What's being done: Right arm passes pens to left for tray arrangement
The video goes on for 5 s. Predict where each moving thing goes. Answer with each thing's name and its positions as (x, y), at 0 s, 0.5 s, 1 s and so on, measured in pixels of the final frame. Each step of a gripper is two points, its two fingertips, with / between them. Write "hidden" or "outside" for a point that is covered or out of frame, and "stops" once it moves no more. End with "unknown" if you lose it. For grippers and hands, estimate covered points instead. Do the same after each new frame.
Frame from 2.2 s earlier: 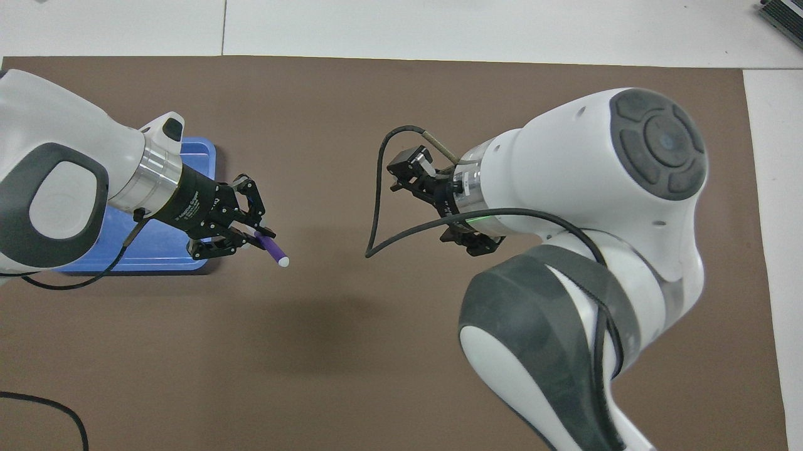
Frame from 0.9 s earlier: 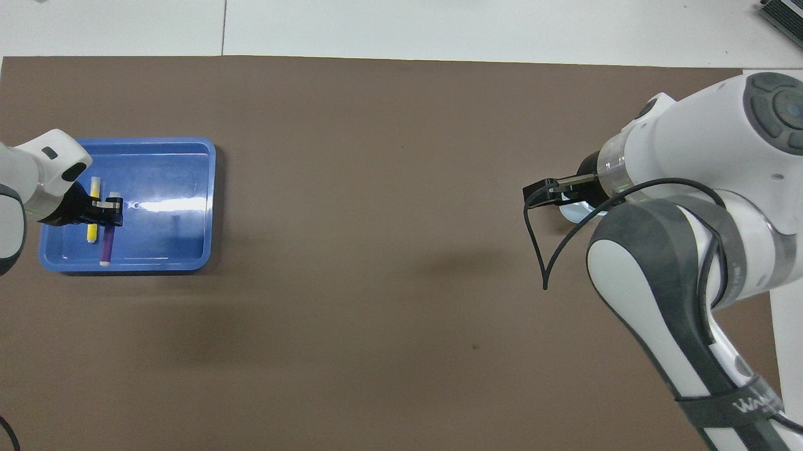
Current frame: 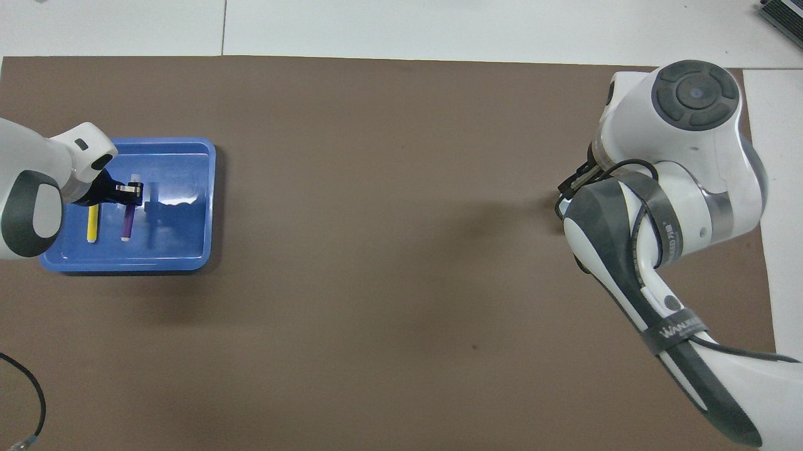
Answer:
robot's left gripper: (137, 199)/(129, 199) (138, 199)/(130, 200) (141, 200)/(132, 200) (152, 196)/(113, 198) (148, 188)/(105, 190) (138, 182)/(93, 184) (134, 180)/(89, 185) (151, 185)/(108, 199) (179, 190)/(141, 217) (188, 189)/(149, 217) (179, 183)/(138, 209)
robot's right gripper: (613, 157)/(573, 186) (606, 152)/(575, 175) (596, 155)/(572, 174) (590, 158)/(569, 174) (595, 163)/(575, 178) (597, 166)/(577, 180) (596, 167)/(578, 180) (591, 169)/(575, 181) stops

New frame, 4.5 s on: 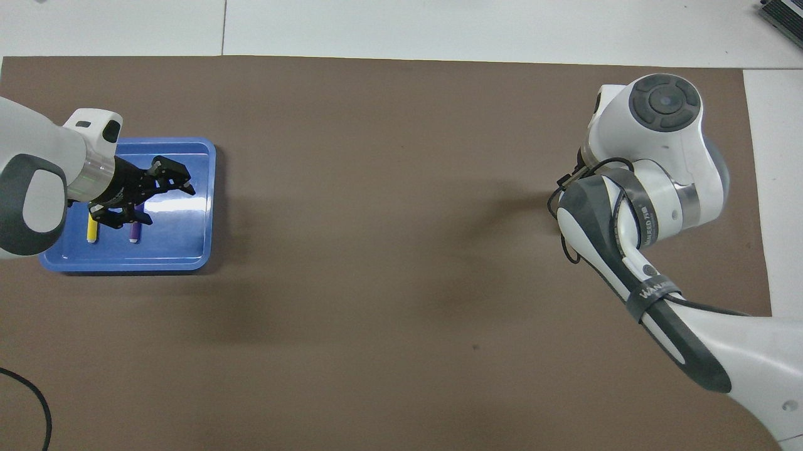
green pen: hidden hidden hidden hidden hidden hidden hidden hidden hidden (595, 168) (545, 165)
robot's left gripper: (189, 190)/(149, 218) (179, 183)/(138, 209) (179, 184)/(138, 210) (187, 188)/(148, 217) (185, 189)/(148, 221) (185, 189)/(147, 222) (187, 189)/(149, 223) (188, 189)/(151, 223) (188, 190)/(152, 225) (199, 191)/(166, 230) (212, 191)/(185, 236)
robot's right gripper: (587, 172)/(575, 180) (587, 172)/(575, 181) (590, 174)/(577, 182) (590, 174)/(577, 183) (589, 174)/(578, 183) (587, 175)/(577, 182) (586, 176)/(578, 181) (596, 171)/(588, 177) (609, 157)/(600, 163) (603, 147)/(594, 153) (544, 146)/(535, 153)

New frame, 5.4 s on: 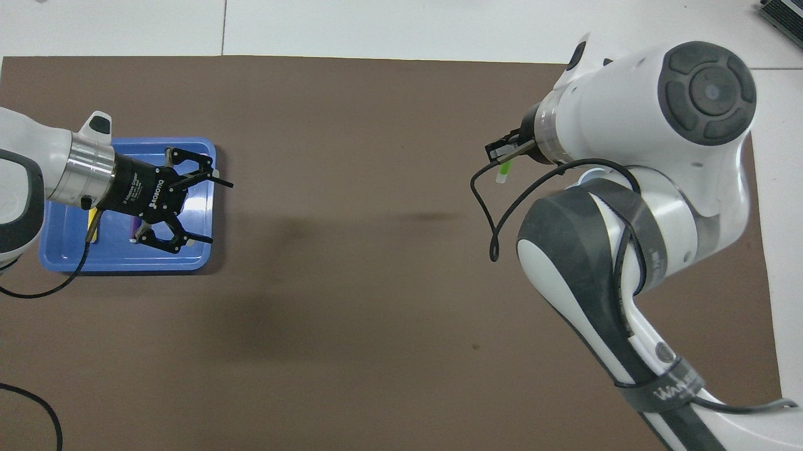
green pen: (509, 160) (419, 147) (368, 147) (339, 153) (334, 156) (334, 157) (334, 157) (334, 157) (331, 163) (312, 185) (293, 207)
robot's left gripper: (227, 186)/(208, 236) (251, 173)/(241, 228) (271, 159)/(269, 214) (274, 144)/(276, 199) (287, 130)/(294, 186) (300, 130)/(312, 185) (313, 135)/(325, 187) (323, 141)/(333, 184) (330, 156)/(332, 167) (331, 162)/(333, 173) (298, 191)/(296, 201)
robot's right gripper: (516, 141)/(506, 145) (430, 136)/(419, 134) (385, 137)/(377, 129) (362, 151)/(356, 141) (357, 154)/(351, 145) (357, 155)/(351, 145) (357, 155)/(351, 146) (357, 155)/(351, 145) (357, 156)/(352, 147) (358, 163)/(345, 140) (375, 181)/(346, 129)

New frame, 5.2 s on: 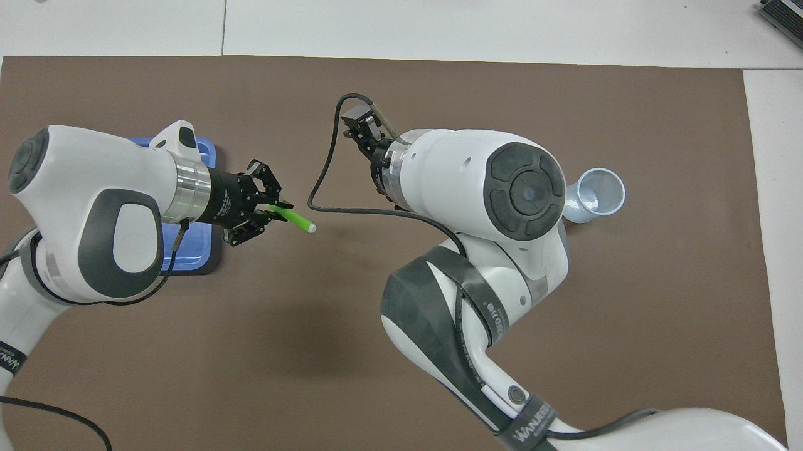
green pen: (287, 214) (233, 235) (173, 227) (160, 212) (171, 207) (177, 206) stops
robot's left gripper: (286, 206)/(282, 216) (242, 231)/(235, 236) (170, 221)/(160, 222) (166, 201)/(157, 201) (180, 205)/(172, 205) (183, 200)/(175, 201) (186, 198)/(174, 200) (190, 193)/(149, 199) (169, 176)/(124, 182) (134, 167)/(79, 173) (131, 168)/(76, 174)
robot's right gripper: (382, 185)/(351, 134) (428, 183)/(388, 138) (458, 180)/(412, 142) (486, 179)/(433, 154) (590, 150)/(531, 143) (665, 147)/(604, 148) (702, 168)/(638, 172) (707, 185)/(643, 191) (700, 185)/(635, 192) (711, 185)/(646, 190) (710, 185)/(645, 190)

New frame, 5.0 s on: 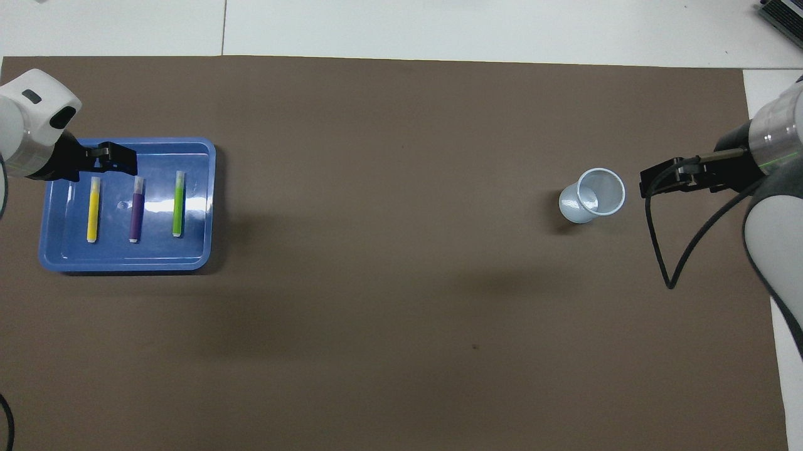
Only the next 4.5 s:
robot's left gripper: (131, 168)/(76, 174) (131, 168)/(76, 174) (143, 170)/(88, 175) (96, 148)/(30, 154) (91, 153)/(22, 161) (53, 148)/outside (32, 163)/outside (29, 170)/outside (34, 183)/outside (39, 183)/outside
robot's right gripper: (710, 185)/(645, 190) (712, 185)/(647, 190) (698, 185)/(634, 192) (699, 188)/(634, 196) (706, 195)/(641, 201) (708, 208)/(643, 215) (716, 213)/(650, 218) (718, 208)/(652, 213) (718, 206)/(654, 209) (732, 209)/(667, 211)

